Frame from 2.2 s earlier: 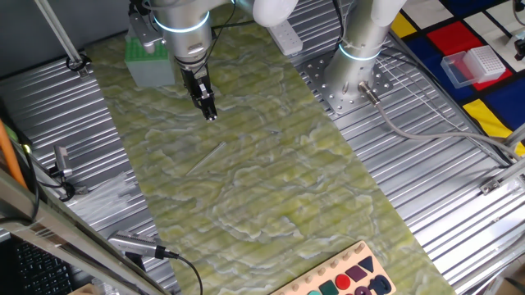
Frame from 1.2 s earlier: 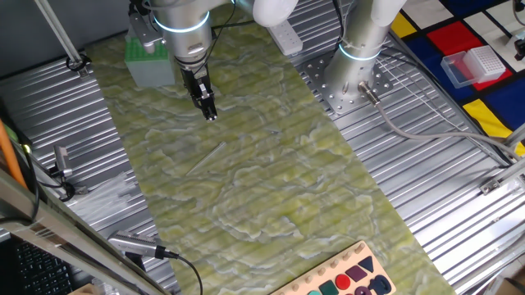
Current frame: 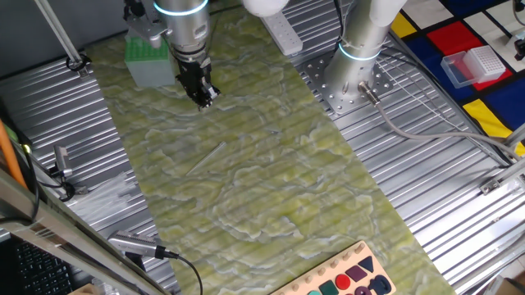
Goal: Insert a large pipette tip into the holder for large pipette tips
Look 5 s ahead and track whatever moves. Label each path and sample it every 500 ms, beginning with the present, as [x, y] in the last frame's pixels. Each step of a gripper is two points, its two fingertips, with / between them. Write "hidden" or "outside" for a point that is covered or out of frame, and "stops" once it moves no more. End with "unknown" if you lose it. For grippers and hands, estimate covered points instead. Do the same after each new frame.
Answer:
gripper: [206, 112]/[201, 109] [204, 112]/[204, 112] [203, 130]/[203, 130] [205, 133]/[205, 133] [210, 141]/[205, 137] stops

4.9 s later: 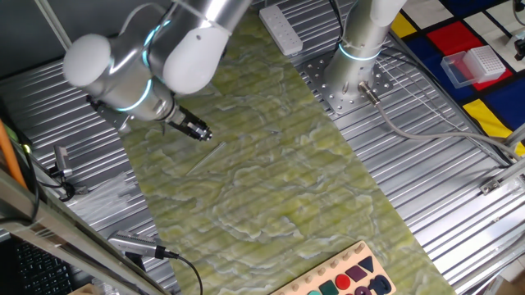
gripper: [210, 137]/[206, 134] [215, 139]/[210, 136] [221, 140]/[216, 137] [225, 142]/[219, 138] [228, 143]/[220, 137] [227, 143]/[223, 140] [227, 144]/[223, 140] [228, 145]/[223, 141] [228, 145]/[223, 141] [226, 144]/[224, 143] [224, 142]/[222, 141]

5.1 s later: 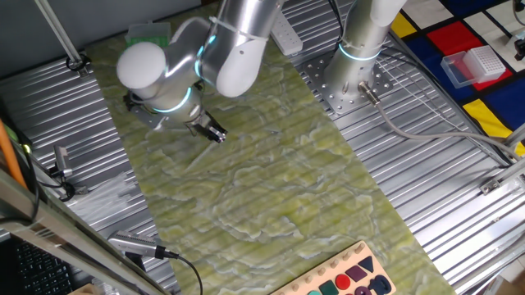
large clear pipette tip: [203, 153] [192, 150] [183, 140] [184, 131] [184, 130] [184, 129] [185, 130] [187, 130] [187, 130] [182, 132] [177, 140]
gripper: [222, 140]/[220, 139] [209, 131]/[206, 130] [194, 117]/[190, 116] [190, 105]/[186, 104] [189, 104]/[185, 104] [189, 104]/[186, 104] [188, 104]/[185, 104] [188, 105]/[185, 105] [188, 105]/[184, 105] [187, 108]/[184, 108] [185, 116]/[182, 116]

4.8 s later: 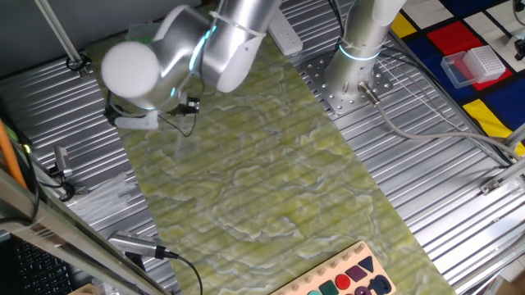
large clear pipette tip: [180, 135] [174, 148] [170, 166] [171, 176] [174, 187] [180, 186] stops
gripper: [186, 112]/[183, 112] [184, 125]/[181, 125] [184, 145]/[181, 144] [185, 160]/[182, 159] [186, 161]/[182, 160] [187, 161]/[181, 159] [188, 161]/[182, 159] [191, 163]/[184, 160] [195, 167]/[184, 163] [196, 170]/[184, 166] [197, 170]/[185, 166]

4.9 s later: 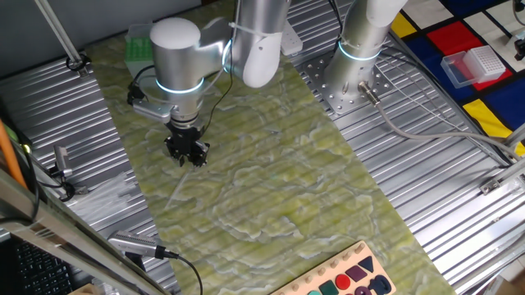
large clear pipette tip: [180, 186] [180, 186] [180, 186] [181, 186] [178, 180] [172, 171] [169, 152] [173, 139] stops
gripper: [196, 171]/[184, 166] [199, 169]/[187, 165] [199, 169]/[188, 165] [197, 168]/[191, 166] [194, 167]/[191, 166] [184, 151]/[181, 150] [177, 130]/[174, 130] [178, 113]/[174, 113] stops

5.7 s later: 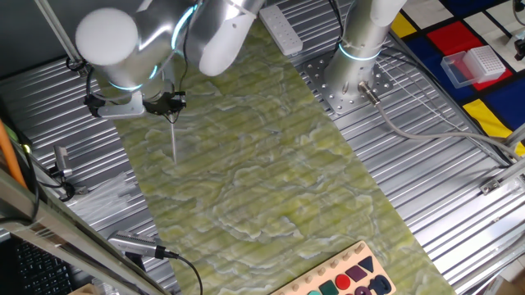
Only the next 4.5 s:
large clear pipette tip: [174, 138] [171, 121] [170, 101] [171, 87] [171, 83] [168, 84] [166, 84] [167, 78] [159, 57] [156, 44]
gripper: [173, 113]/[170, 113] [167, 94]/[164, 94] [164, 73]/[161, 74] [166, 60]/[162, 61] [165, 61]/[161, 61] [165, 61]/[161, 61] [165, 61]/[162, 62] [160, 53]/[156, 54] [153, 32]/[149, 34] [152, 21]/[148, 22]

